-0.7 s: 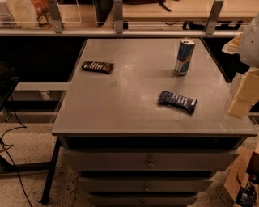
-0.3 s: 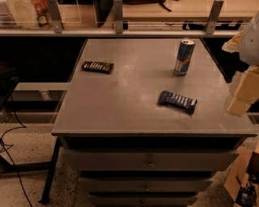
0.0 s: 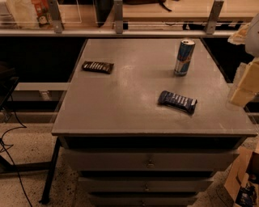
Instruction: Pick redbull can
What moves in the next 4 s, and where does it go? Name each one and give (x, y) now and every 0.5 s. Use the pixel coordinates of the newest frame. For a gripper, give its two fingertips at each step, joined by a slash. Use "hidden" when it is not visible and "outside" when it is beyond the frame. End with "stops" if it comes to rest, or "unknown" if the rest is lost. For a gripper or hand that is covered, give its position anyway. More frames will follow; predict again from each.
robot gripper: (232, 106)/(229, 40) (233, 90)/(238, 29) (224, 80)/(235, 24) (211, 75)/(224, 23) (201, 71)/(212, 27) (190, 71)/(201, 31) (182, 67)/(192, 39) (178, 62)/(187, 45) (180, 61)/(188, 46)

